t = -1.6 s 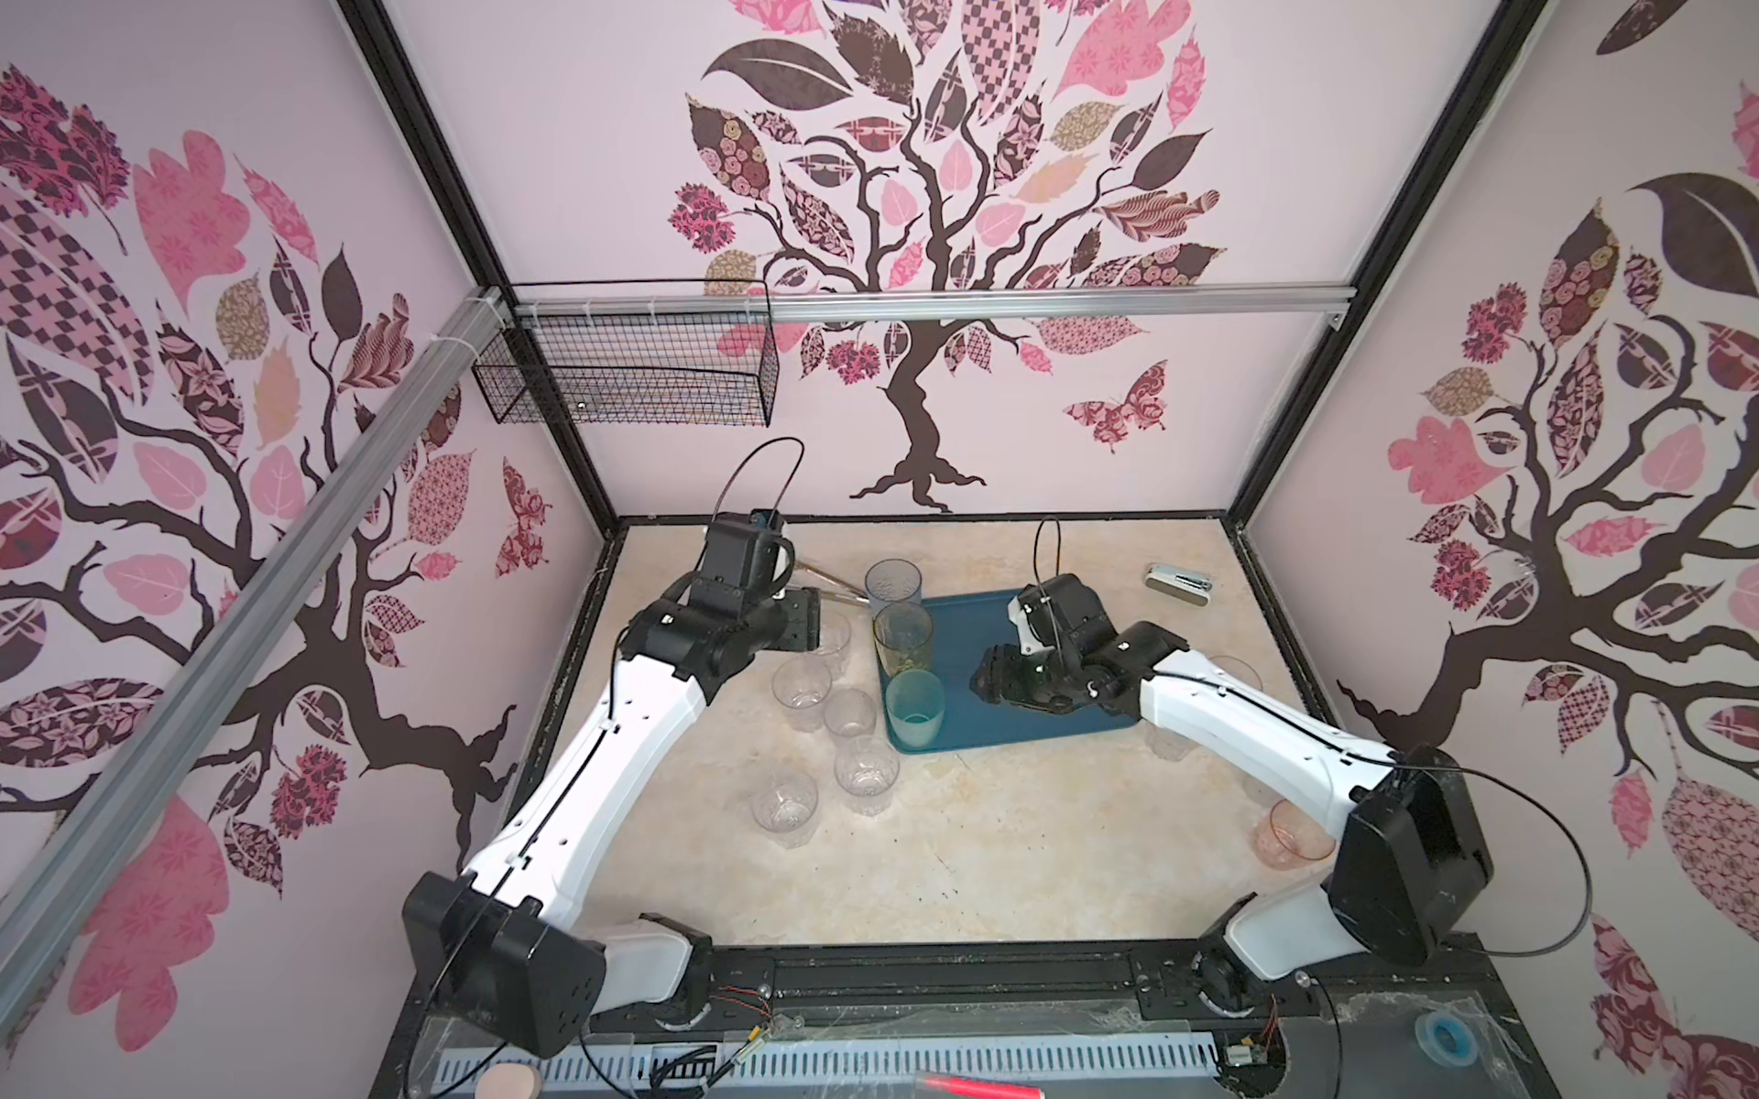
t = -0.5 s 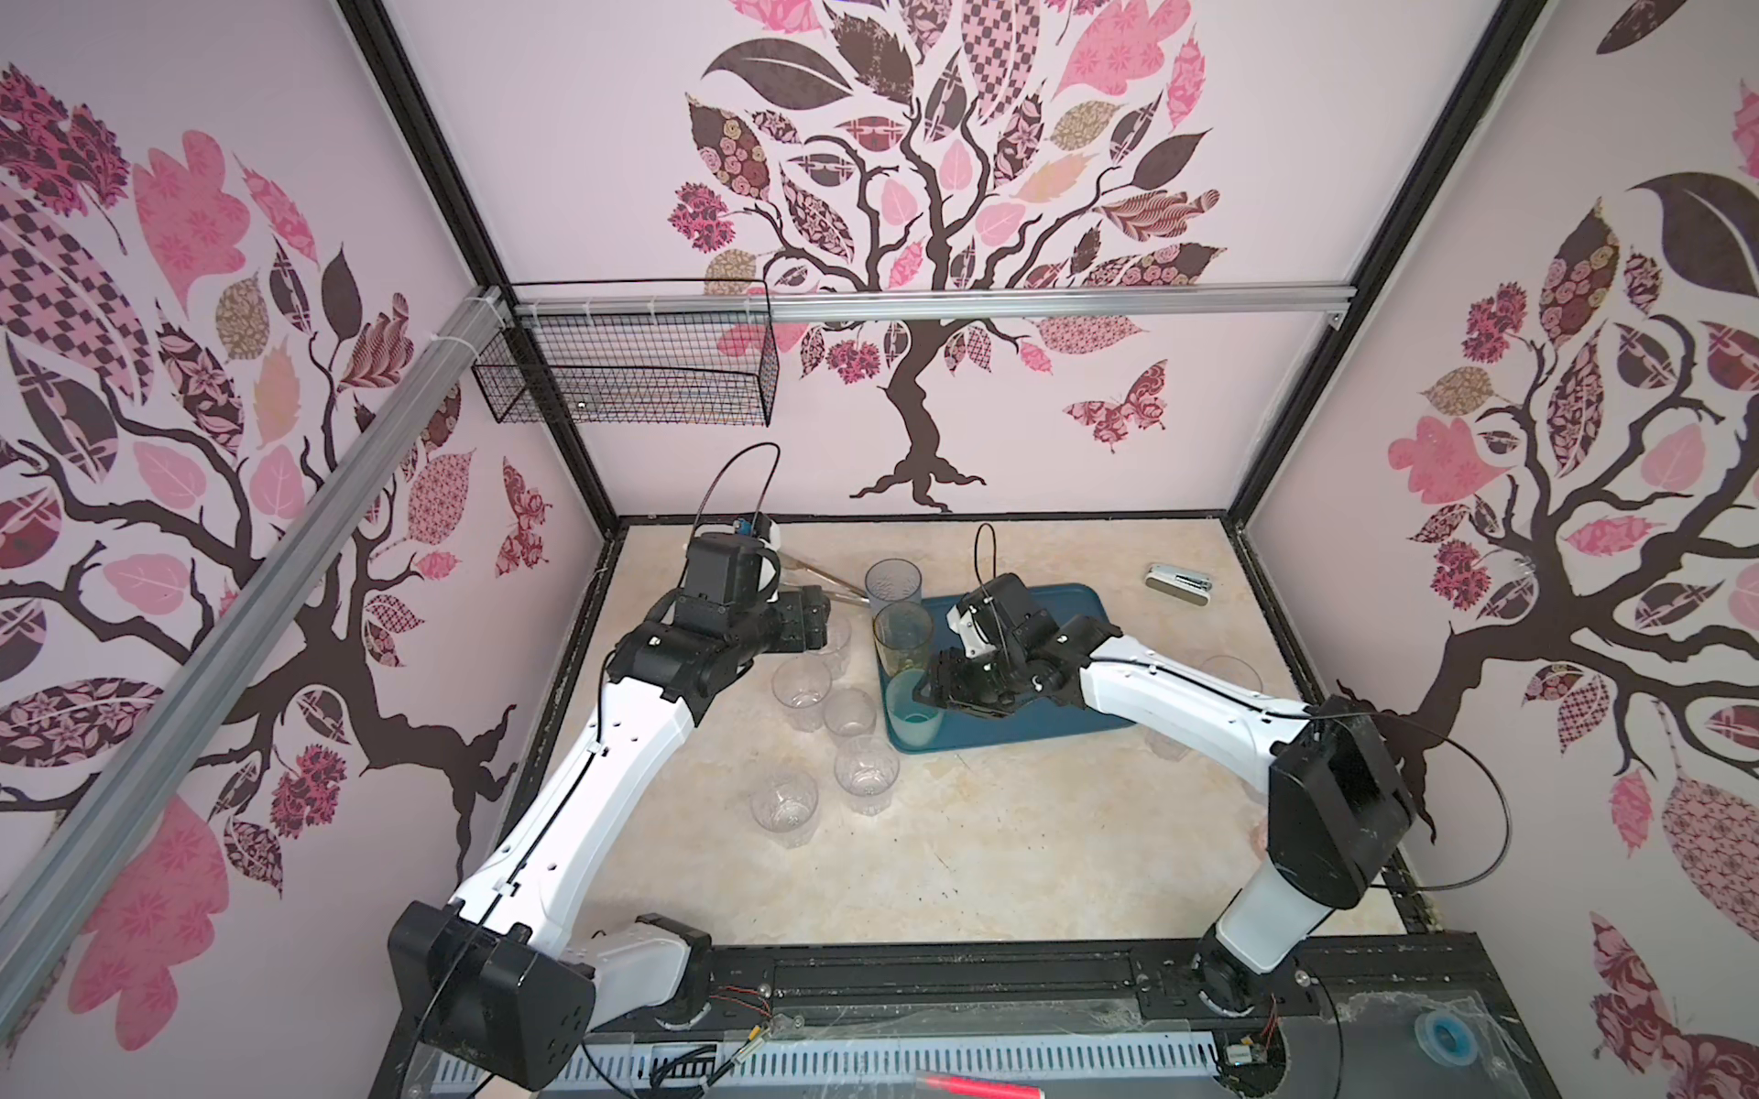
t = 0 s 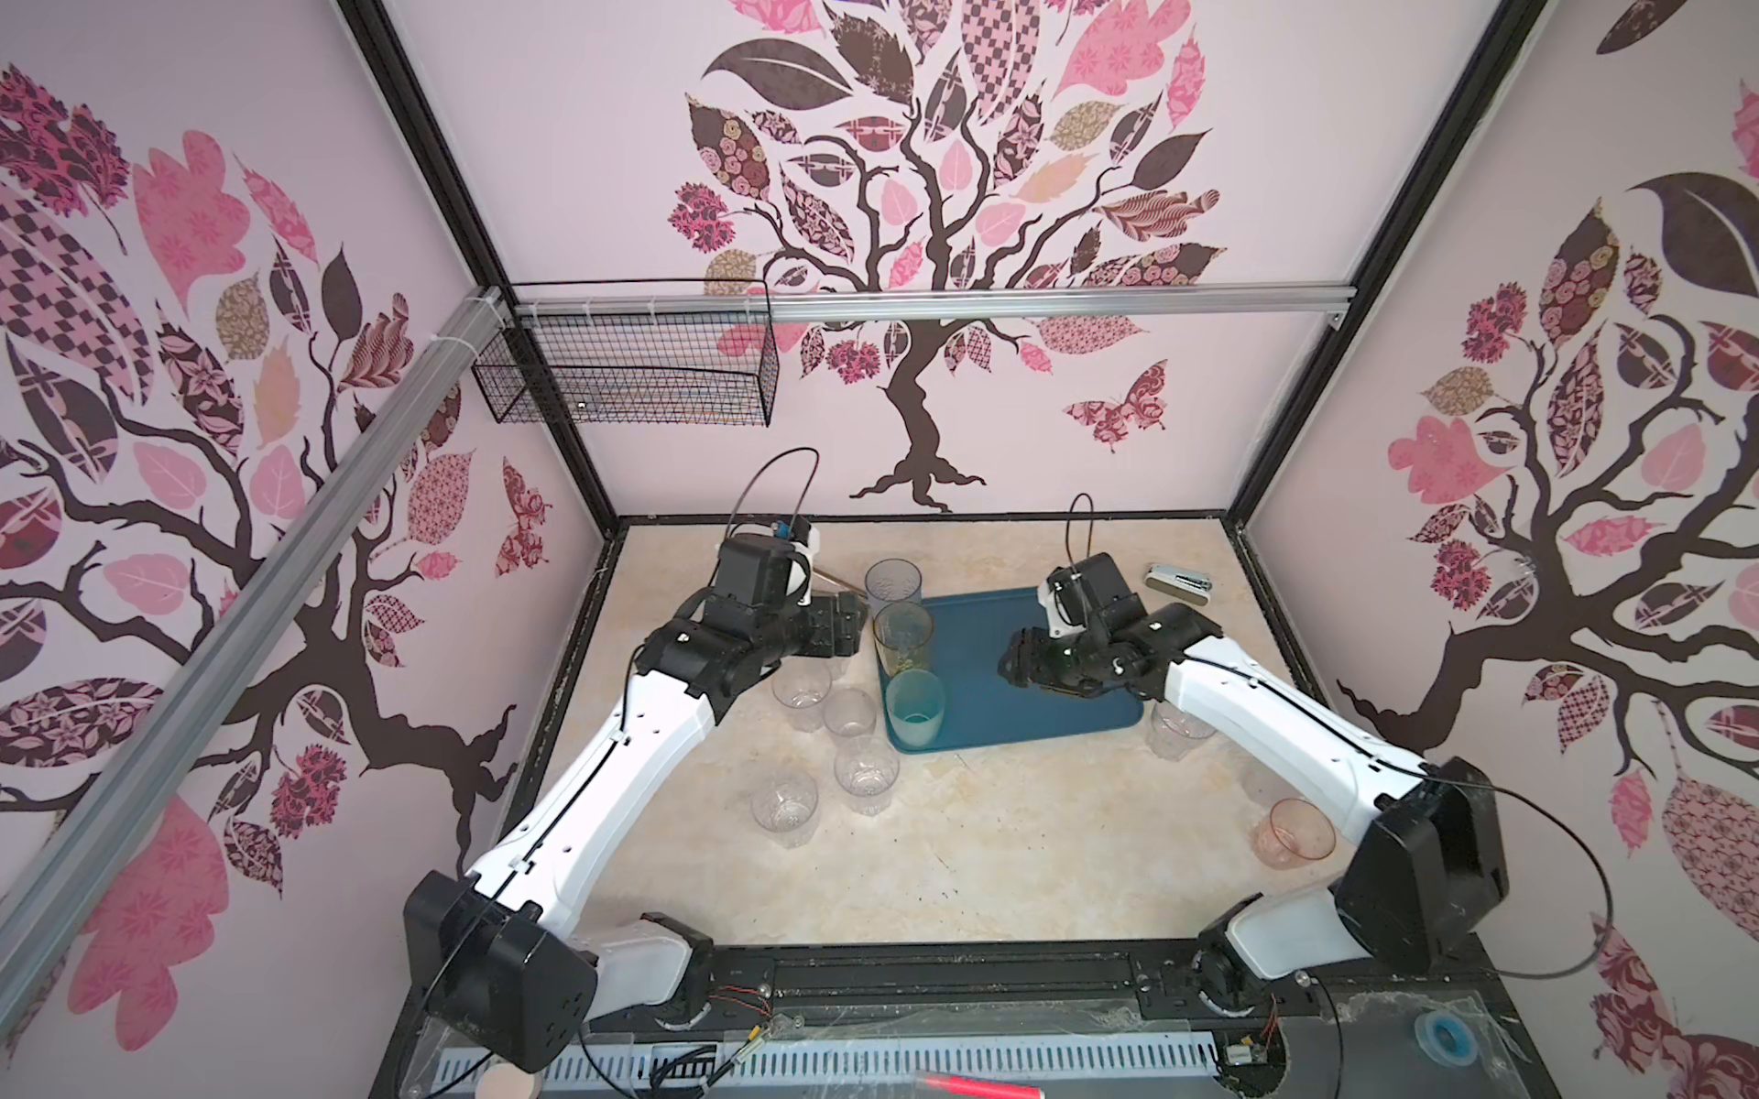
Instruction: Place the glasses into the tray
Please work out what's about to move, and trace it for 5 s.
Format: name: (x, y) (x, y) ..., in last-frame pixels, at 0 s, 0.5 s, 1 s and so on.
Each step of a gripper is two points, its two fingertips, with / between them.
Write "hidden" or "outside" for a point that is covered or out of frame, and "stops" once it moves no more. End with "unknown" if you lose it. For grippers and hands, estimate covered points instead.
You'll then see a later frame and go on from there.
clear faceted glass: (866, 775) (866, 775) (866, 775) (866, 775) (866, 775) (878, 793) (946, 788) (1010, 689) (974, 642) (946, 605) (948, 609)
robot's left gripper: (806, 608)/(866, 612) (893, 631)/(949, 644) (755, 646)/(818, 644) (731, 667)/(795, 660) (735, 672)/(798, 667) (736, 673)/(799, 668) (749, 662)/(810, 659) (797, 645)/(857, 652) stops
robot's right gripper: (997, 670)/(1036, 677) (1101, 670)/(1144, 684) (1006, 716)/(1049, 717) (898, 766)/(932, 757) (882, 773)/(898, 769) (896, 779)/(900, 778) (988, 786)/(991, 785) (1034, 670)/(1037, 670) (980, 601)/(982, 601) stops

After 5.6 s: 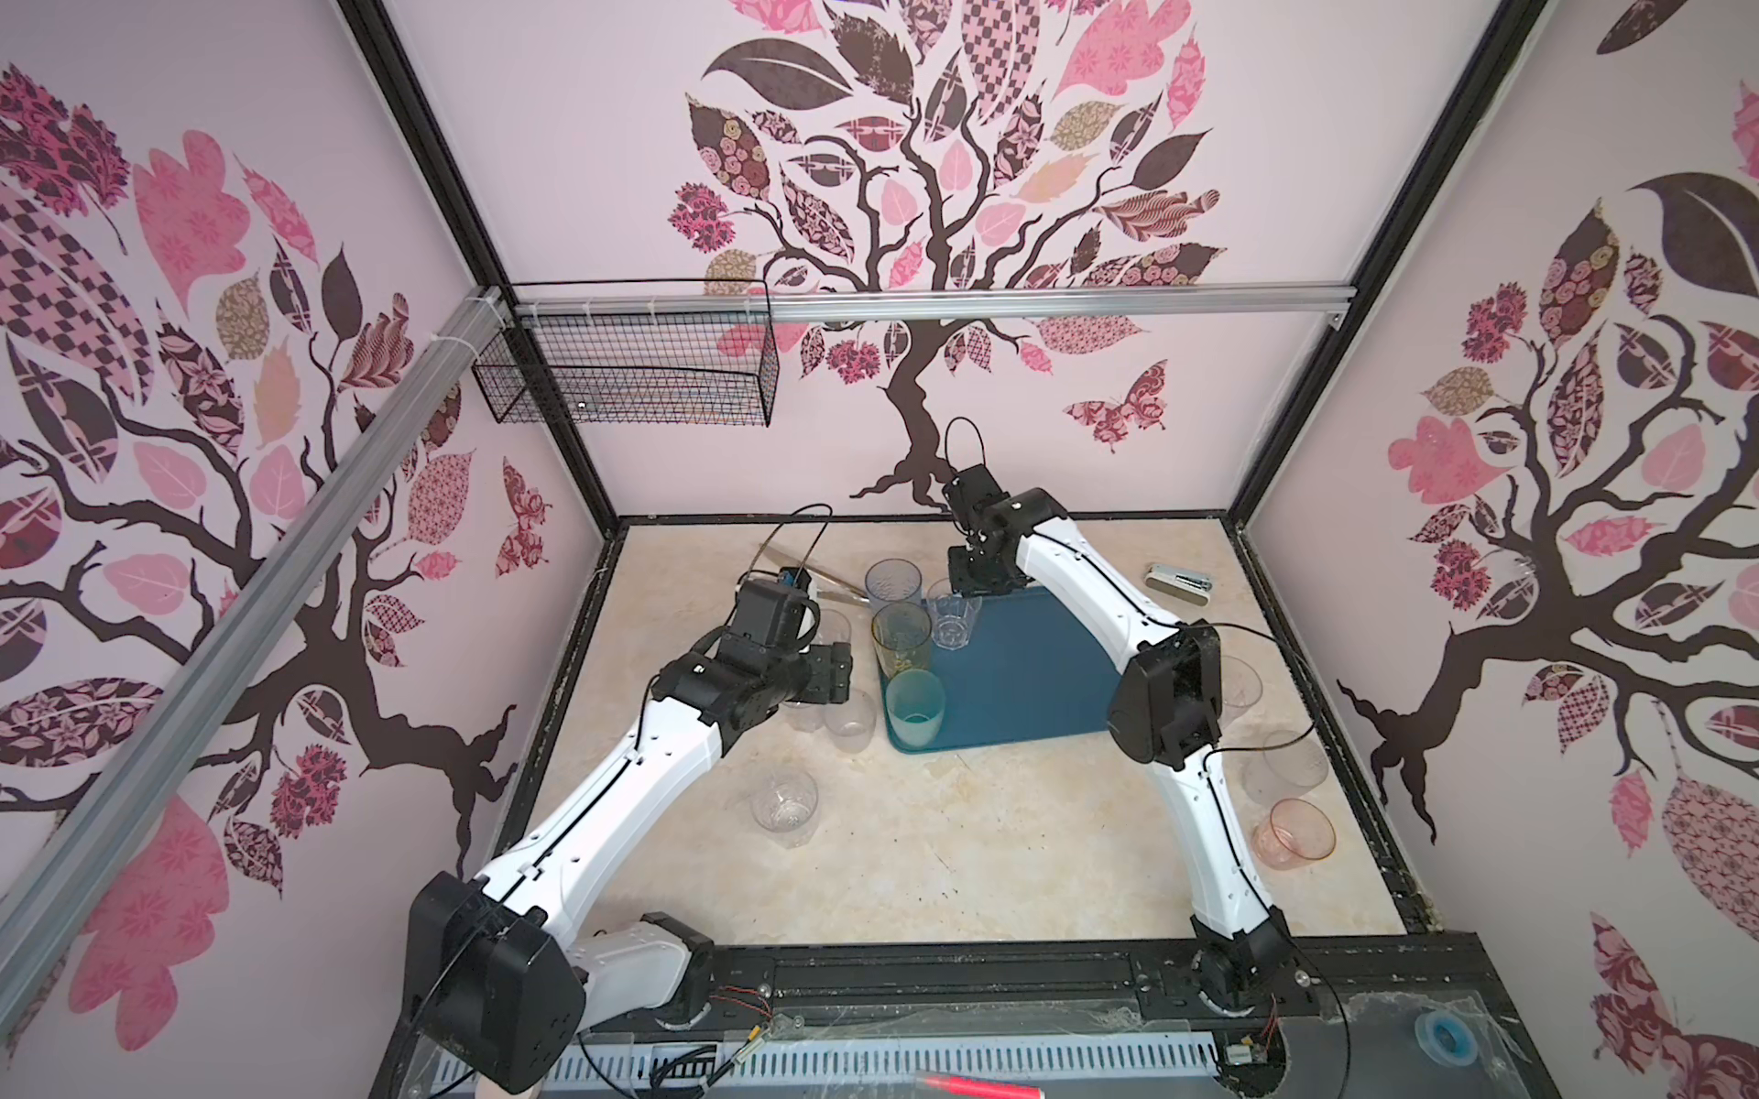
clear faceted glass: (786, 805) (786, 805) (786, 805) (786, 805) (786, 805) (828, 767) (871, 729) (947, 684) (1006, 658) (977, 663) (967, 651)
robot's left gripper: (789, 658)/(849, 664) (737, 663)/(799, 658) (678, 718)/(737, 690) (676, 721)/(730, 686) (672, 721)/(726, 687) (672, 718)/(726, 684) (669, 708)/(721, 676) (764, 680)/(818, 665) (826, 677)/(883, 675) (805, 661)/(864, 658) (795, 662)/(849, 651)
robot's right gripper: (967, 587)/(982, 585) (970, 593)/(999, 591) (935, 687)/(972, 679) (806, 782)/(842, 759) (793, 807)/(820, 787) (804, 787)/(807, 784) (839, 759)/(843, 757) (1028, 632)/(1031, 633) (1040, 658)/(1043, 659) (1008, 651)/(1011, 651) (995, 642)/(998, 642)

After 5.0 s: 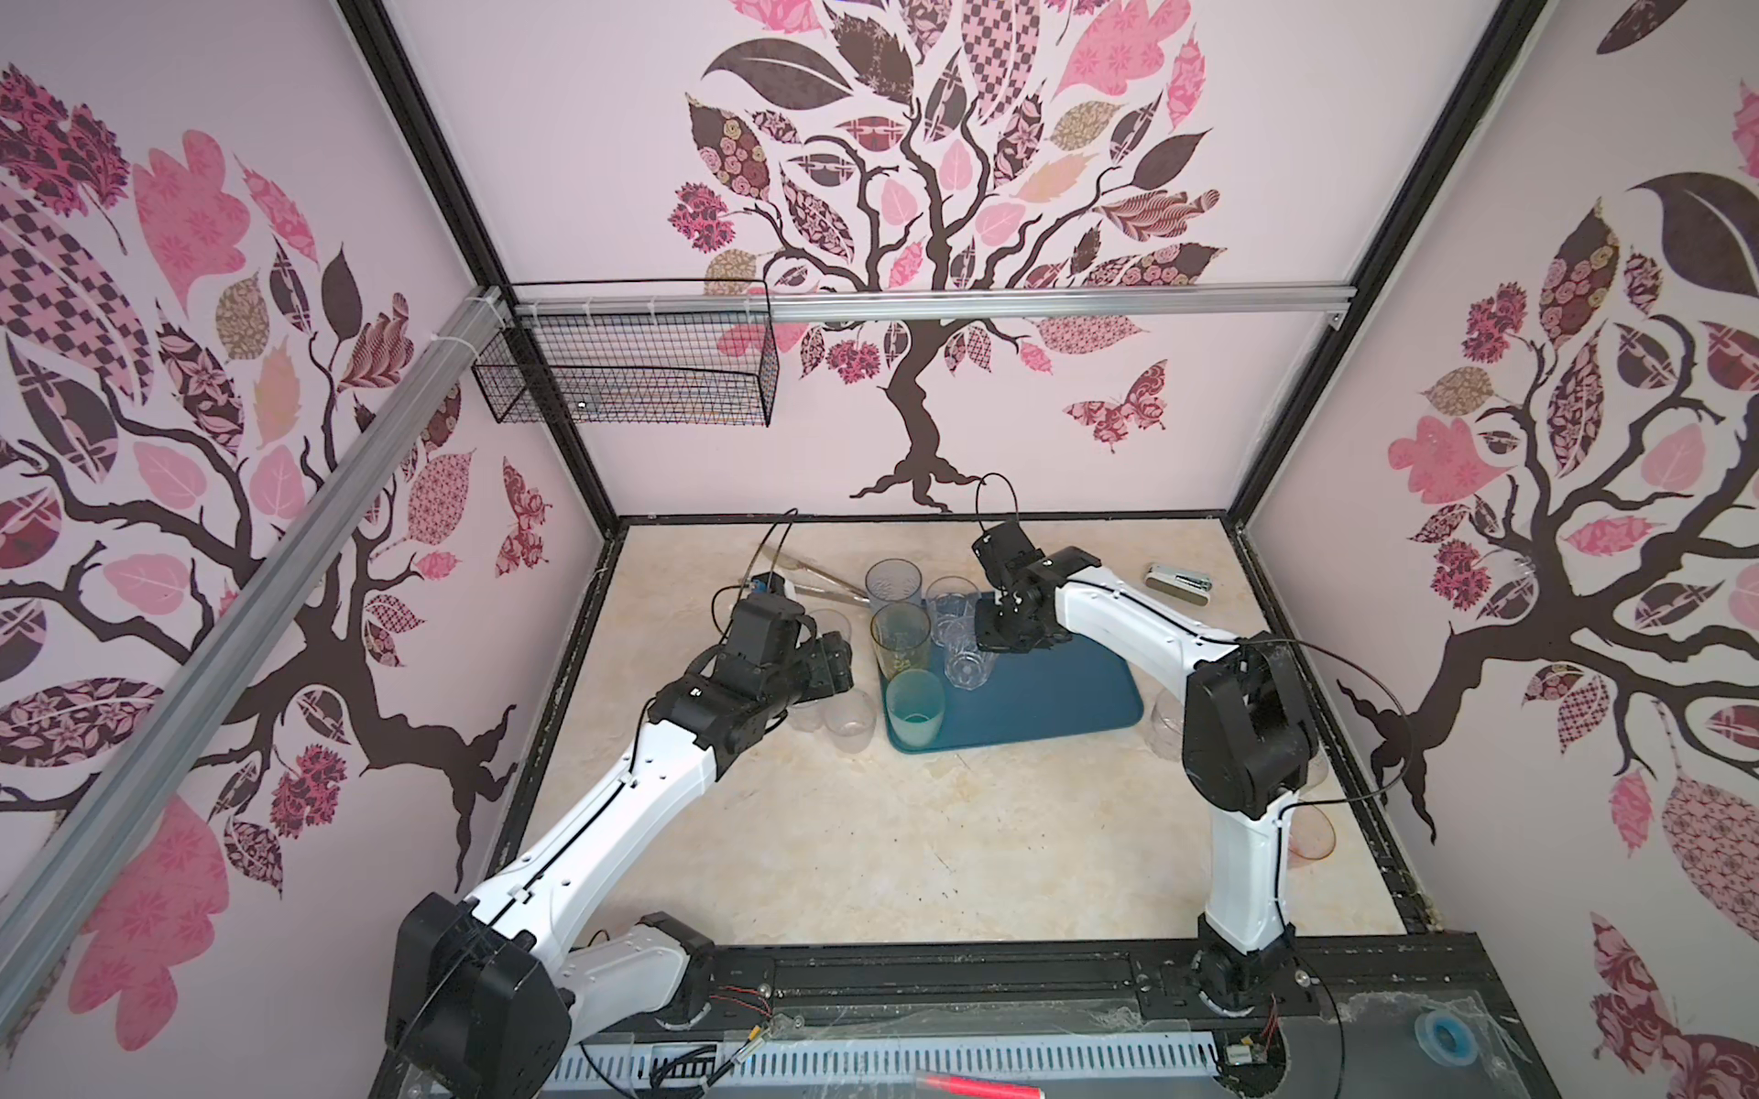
clear faceted glass: (802, 692) (802, 692) (802, 692) (802, 692) (802, 692) (785, 688) (831, 666) (948, 655) (967, 685) (980, 703) (983, 701)
robot's left gripper: (795, 662)/(849, 651) (776, 667)/(826, 653) (759, 704)/(797, 690) (758, 687)/(791, 678) (764, 691)/(785, 688) (761, 692)/(763, 692) (743, 648)/(746, 647) (945, 670)/(947, 670) (952, 680)/(954, 680) stops
robot's right gripper: (995, 642)/(998, 642) (979, 641)/(998, 642) (997, 634)/(1025, 636) (1006, 661)/(1035, 663) (1005, 661)/(1034, 662) (1006, 659)/(1036, 660) (1018, 646)/(1048, 647) (1104, 627)/(1134, 637) (1096, 636)/(1125, 646) (1087, 653)/(1117, 664) (1084, 654)/(1113, 664)

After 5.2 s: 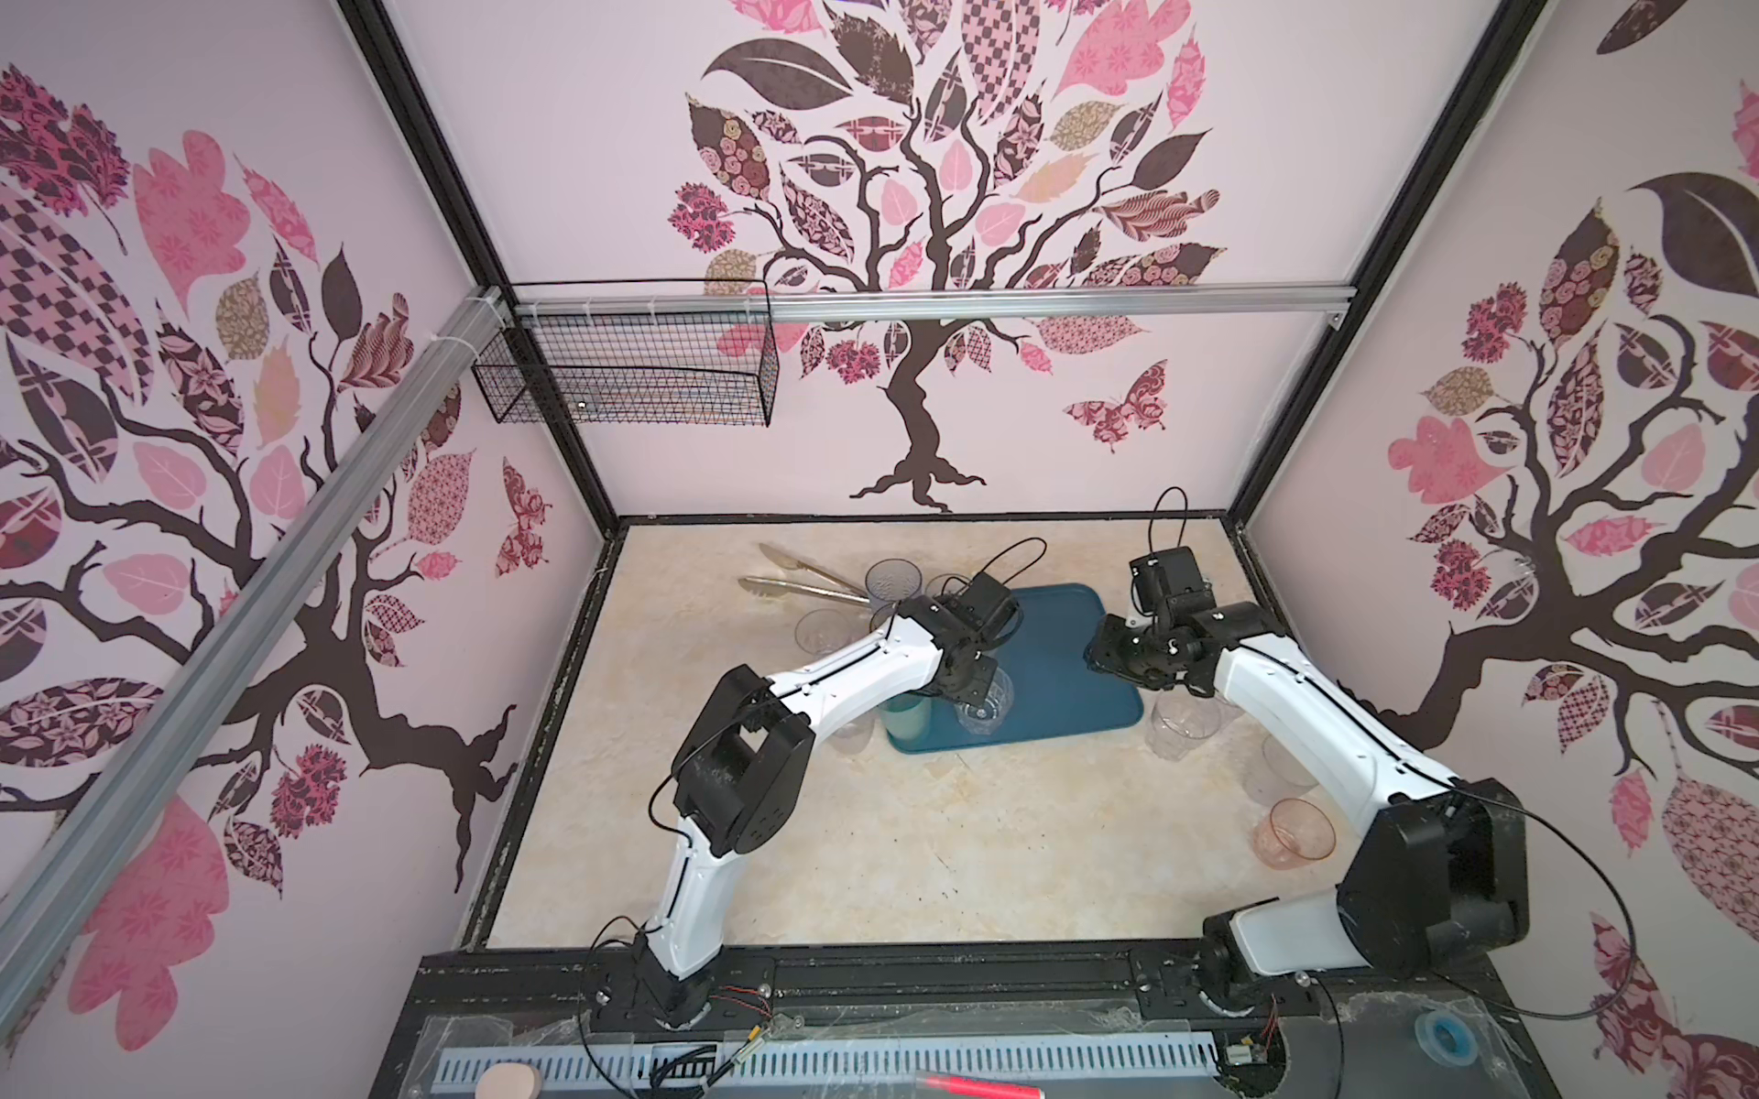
clear faceted glass: (984, 701) (983, 702) (982, 703) (981, 703) (981, 703) (981, 703) (981, 703) (976, 705) (954, 712) stops
robot's left gripper: (953, 682)/(955, 683) (952, 676)/(964, 681) (954, 656)/(976, 664) (901, 601)/(938, 611) (799, 620)/(859, 626) (791, 638)/(850, 645) (769, 653)/(828, 655) (752, 657)/(809, 655) (743, 659)/(800, 655) (720, 666)/(767, 653) (755, 666)/(796, 652)
robot's right gripper: (1083, 655)/(1112, 665) (1077, 655)/(1107, 665) (1060, 641)/(1103, 659) (1075, 611)/(1129, 639) (1068, 612)/(1119, 638) (1071, 612)/(1123, 637) (1077, 610)/(1125, 635) (1071, 620)/(1115, 644) (1059, 640)/(1104, 664) (1052, 649)/(1100, 670) (1051, 624)/(1101, 644)

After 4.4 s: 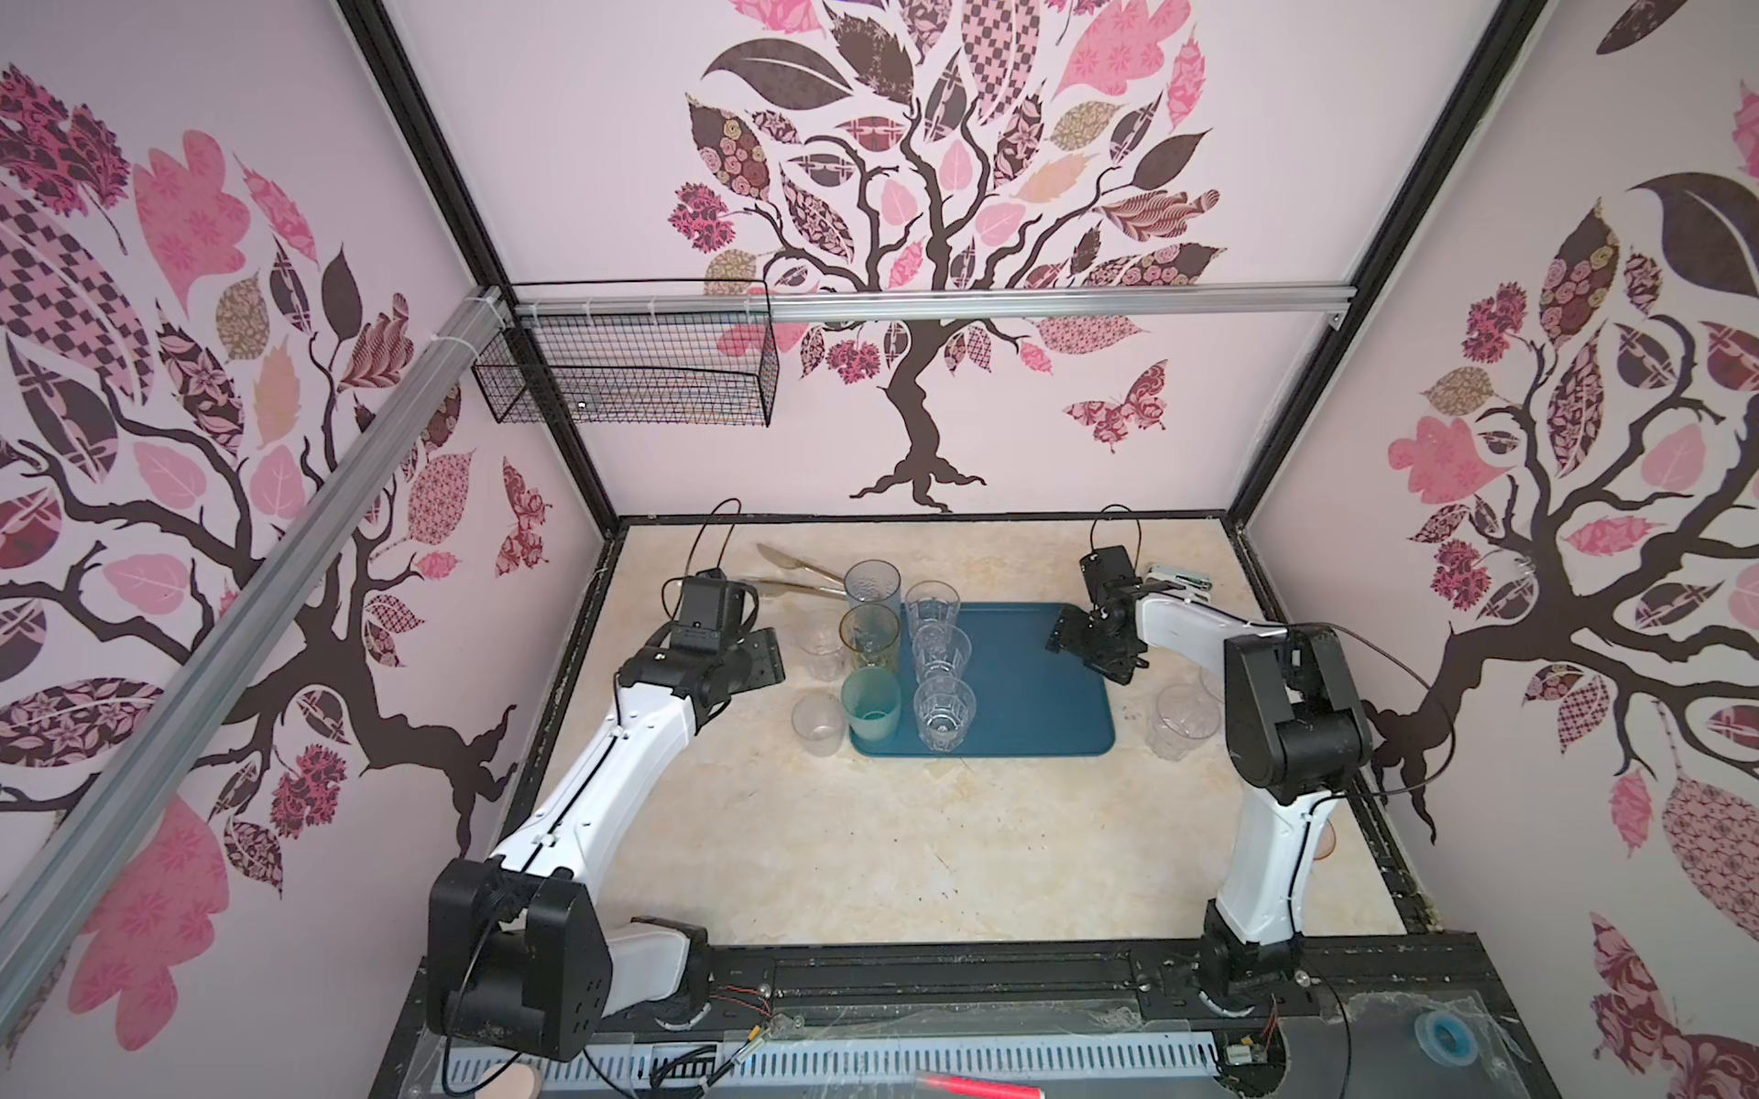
clear faceted glass: (825, 646) (825, 646) (825, 646) (825, 646) (829, 637) (825, 632) (767, 610) (879, 602) (992, 595) (1009, 624) (1006, 629)
robot's left gripper: (723, 664)/(773, 653) (752, 668)/(793, 654) (767, 643)/(804, 630) (783, 636)/(812, 630) (792, 635)/(800, 634) (788, 632)/(792, 631) (740, 618)/(743, 617) (842, 541)/(846, 541) (985, 569)/(988, 569) (978, 610)/(981, 611) (976, 616)/(980, 617)
robot's right gripper: (1052, 647)/(1098, 669) (1058, 617)/(1108, 638) (1006, 682)/(1058, 697) (1001, 685)/(1054, 698) (1000, 686)/(1052, 699) (989, 693)/(1042, 704) (991, 692)/(1046, 703) (1042, 647)/(1095, 669) (1081, 652)/(1133, 680) stops

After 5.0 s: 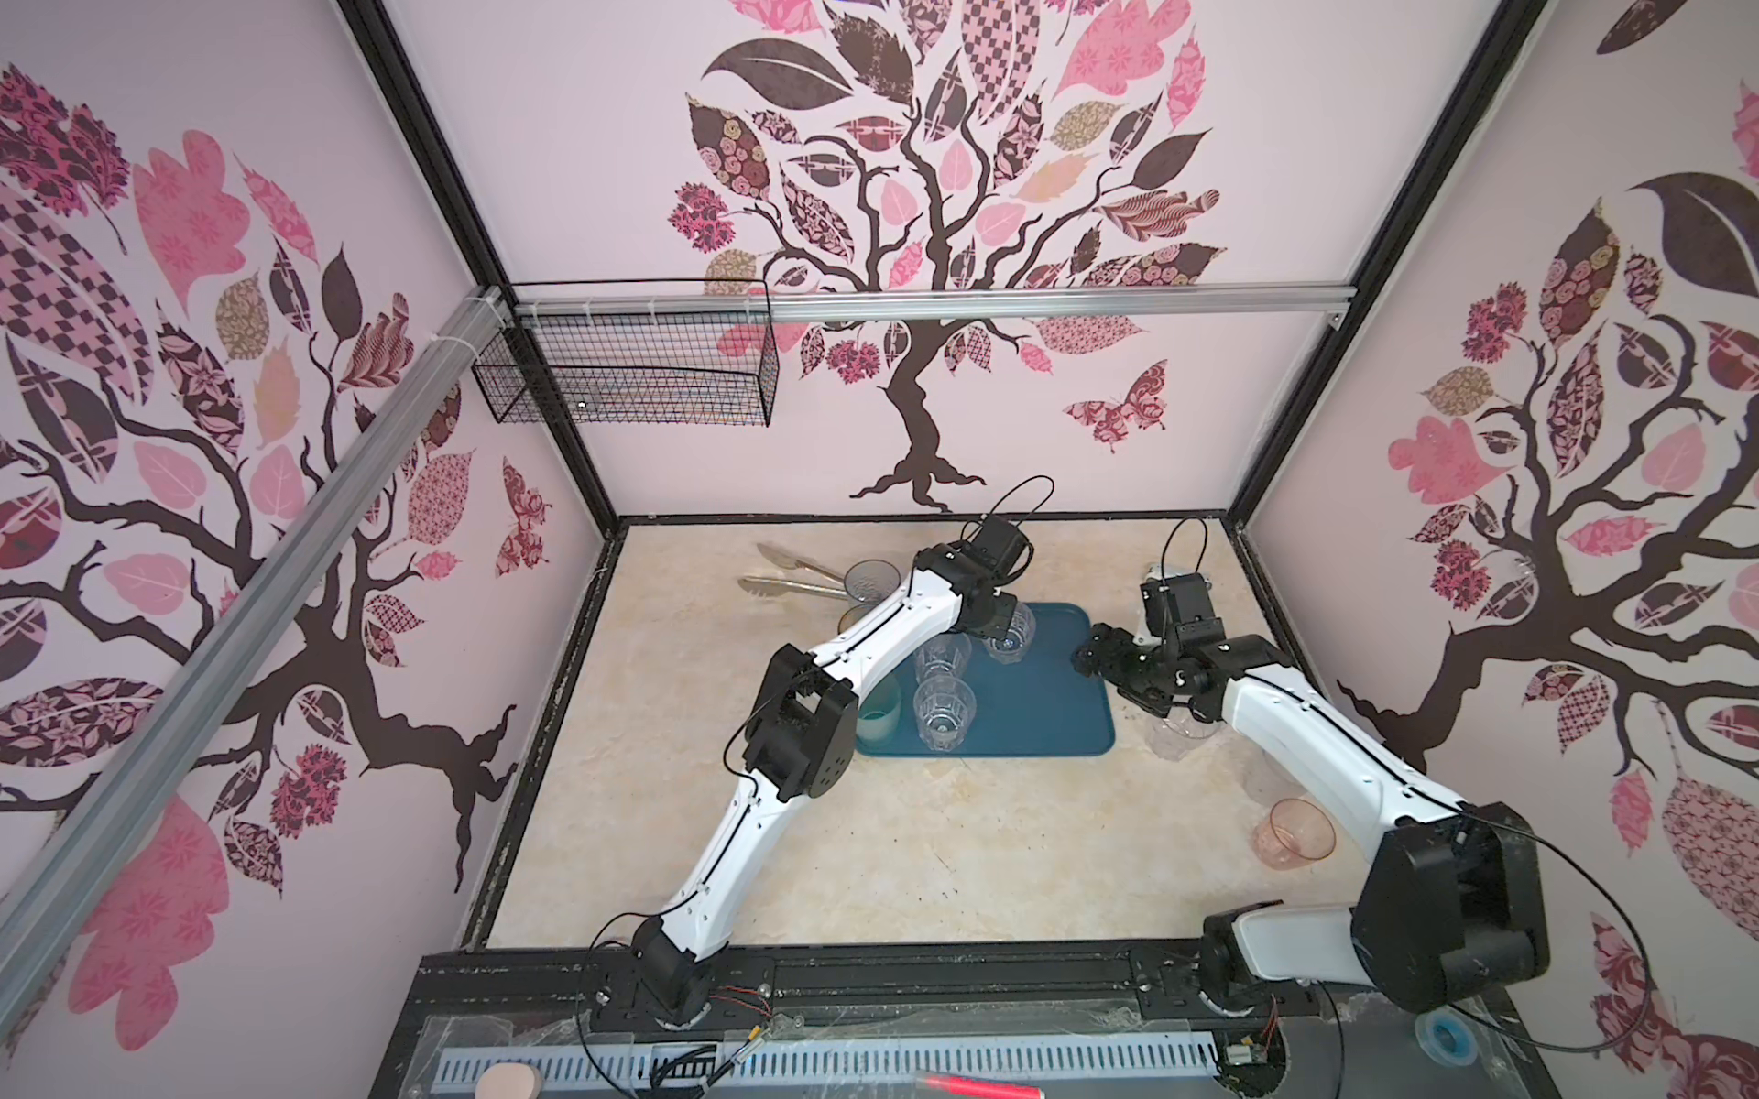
robot's left gripper: (976, 616)/(980, 617) (968, 608)/(985, 614) (898, 549)/(925, 557) (744, 601)/(789, 603) (729, 635)/(774, 633) (759, 641)/(803, 638) (851, 639)/(895, 645) (883, 658)/(925, 665) stops
robot's right gripper: (1072, 657)/(1121, 686) (1063, 662)/(1110, 690) (1019, 673)/(1055, 693) (995, 657)/(1025, 673) (986, 641)/(1015, 655) (983, 651)/(1015, 666) (1047, 654)/(1091, 668) (1124, 680)/(1163, 693) (1137, 691)/(1167, 701) (1138, 700)/(1156, 706) (1142, 712)/(1146, 713)

